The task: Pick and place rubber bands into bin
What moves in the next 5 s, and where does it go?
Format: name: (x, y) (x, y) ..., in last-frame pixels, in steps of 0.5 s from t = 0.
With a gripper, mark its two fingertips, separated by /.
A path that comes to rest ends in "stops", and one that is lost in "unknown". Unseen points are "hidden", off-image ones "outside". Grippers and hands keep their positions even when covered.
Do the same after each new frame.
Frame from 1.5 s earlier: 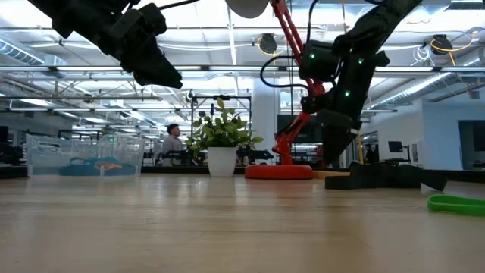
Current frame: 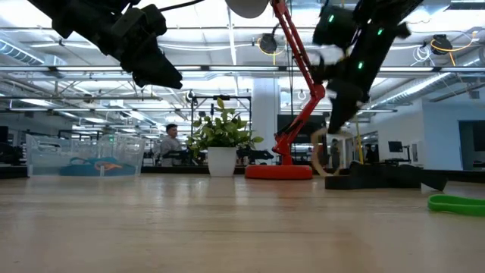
tan rubber band: (332, 153) (310, 133) (289, 113) (282, 112) (285, 125) (286, 128) (282, 125) (277, 124) (274, 126) (257, 132) (206, 98)
robot's left gripper: (181, 86)/(181, 79) (181, 86)/(181, 78) (198, 85)/(197, 80) (235, 97)/(237, 93) (264, 97)/(267, 94) (265, 103)/(269, 101) (265, 105)/(267, 104) (266, 105)/(266, 105) (265, 106)/(265, 106) (260, 111)/(260, 111) (206, 73)/(206, 73)
robot's right gripper: (328, 123)/(329, 123) (316, 59)/(316, 59) (286, 50)/(286, 50) (271, 80)/(271, 80) (267, 84)/(267, 84) (267, 84)/(267, 84) (267, 84)/(267, 84) (267, 84)/(267, 84) (267, 84)/(267, 85) (270, 83)/(271, 86) (289, 86)/(288, 89)

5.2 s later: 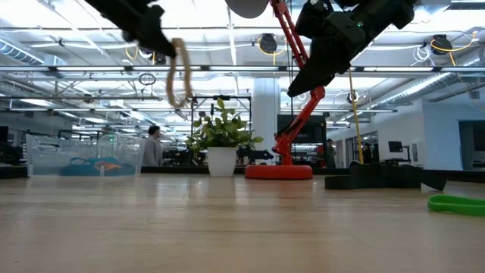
tan rubber band: (179, 73) (128, 89) (106, 119) (97, 141) (95, 149) (94, 152) (92, 155) stops
robot's left gripper: (177, 57)/(177, 57) (127, 73)/(127, 73) (95, 105)/(96, 106) (89, 135)/(89, 136) (91, 139)/(91, 139) (88, 138)/(95, 140) (86, 136)/(99, 141) (108, 124)/(119, 124) (151, 93)/(160, 88) (178, 72)/(179, 61) (177, 74)/(178, 64)
robot's right gripper: (291, 88)/(290, 90) (291, 88)/(290, 90) (291, 87)/(289, 90) (290, 87)/(288, 89) (290, 87)/(288, 89) (290, 87)/(289, 89) (290, 87)/(289, 89) (290, 87)/(288, 89) (311, 44)/(303, 53) (330, 64)/(327, 74) (347, 124)/(351, 127)

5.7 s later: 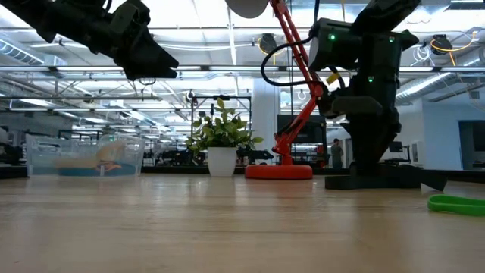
twisted black rubber band: (396, 175) (382, 160) (368, 145) (309, 94) (296, 82) (281, 105) (279, 105) (277, 105) (275, 105) (274, 104) (267, 111)
robot's left gripper: (177, 75)/(178, 65) (177, 75)/(178, 65) (177, 75)/(178, 65) (177, 75)/(178, 65) (191, 84)/(193, 76) (228, 81)/(230, 75) (257, 84)/(263, 81) (259, 85)/(264, 83) (259, 85)/(263, 83) stops
robot's right gripper: (357, 166)/(361, 165) (357, 165)/(357, 165) (328, 121)/(328, 121) (306, 38)/(306, 38) (278, 41)/(278, 41) (267, 72)/(267, 72) (266, 72)/(266, 72) (262, 64)/(262, 64) stops

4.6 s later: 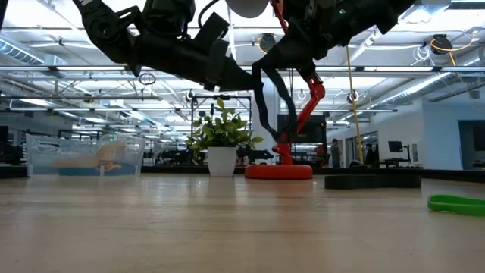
twisted black rubber band: (274, 104) (264, 115) (233, 111) (185, 104) (134, 106) (102, 122) (91, 140) (88, 144) (88, 146) (87, 152) (87, 155)
robot's left gripper: (261, 84)/(261, 84) (261, 85)/(261, 85) (243, 89)/(243, 89) (175, 52)/(176, 52) (126, 70)/(127, 70) (99, 104)/(99, 104) (87, 129)/(89, 130) (80, 138)/(82, 139) (80, 138)/(83, 139) (79, 135)/(90, 138) (112, 122)/(122, 122)
robot's right gripper: (262, 64)/(262, 64) (263, 64)/(263, 67) (284, 70)/(283, 77) (301, 89)/(300, 94) (299, 94)/(299, 97) (297, 92)/(297, 95) (292, 86)/(293, 90) stops

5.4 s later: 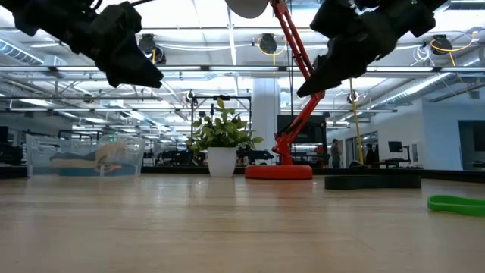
wide black rubber band: (373, 182) (373, 182) (373, 182) (372, 182) (368, 180) (322, 152) (275, 111) (269, 101) (274, 101) (274, 105) (273, 108)
robot's left gripper: (161, 85)/(162, 78) (156, 92)/(158, 85) (157, 92)/(158, 85) (157, 92)/(157, 85) (157, 92)/(157, 86) (161, 86)/(161, 80) (195, 82)/(195, 78) (222, 72)/(220, 63) (262, 80)/(260, 69) (262, 89)/(260, 78) (260, 88)/(260, 87)
robot's right gripper: (304, 88)/(299, 90) (320, 119)/(311, 118) (333, 160)/(327, 158) (343, 173)/(339, 171) (340, 171)/(340, 171) (291, 119)/(291, 119) (266, 79)/(266, 79) (261, 68)/(261, 68) (260, 66)/(260, 66) (263, 73)/(263, 73) (263, 73)/(263, 73)

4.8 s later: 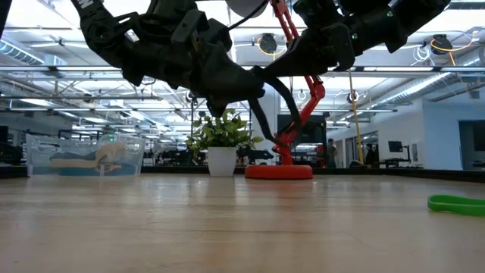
wide black rubber band: (274, 107) (273, 108) (235, 133) (193, 117) (151, 100) (120, 99) (106, 124) (95, 144) (96, 145) stops
robot's left gripper: (261, 91)/(260, 84) (260, 90)/(259, 89) (259, 92)/(259, 91) (247, 89)/(246, 88) (178, 57)/(178, 57) (126, 84)/(126, 84) (100, 129)/(101, 129) (97, 148)/(98, 148) (101, 146)/(105, 146) (103, 143)/(114, 144) (111, 141)/(121, 140)
robot's right gripper: (263, 73)/(263, 73) (264, 74)/(263, 74) (267, 79)/(264, 77) (273, 88)/(268, 87) (280, 99)/(274, 96) stops

